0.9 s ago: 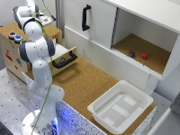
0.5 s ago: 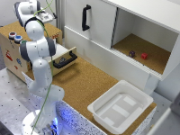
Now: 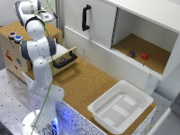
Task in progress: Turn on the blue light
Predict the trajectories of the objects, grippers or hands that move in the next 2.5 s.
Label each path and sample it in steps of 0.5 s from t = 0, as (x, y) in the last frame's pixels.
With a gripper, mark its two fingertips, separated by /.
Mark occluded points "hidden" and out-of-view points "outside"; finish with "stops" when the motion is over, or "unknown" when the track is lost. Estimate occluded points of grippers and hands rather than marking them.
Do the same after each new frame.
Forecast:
gripper: (42, 26)/(32, 29) (34, 22)/(25, 26) (25, 24)/(16, 27) (20, 25)/(10, 28) (19, 26)/(12, 28) (18, 28)/(17, 28)

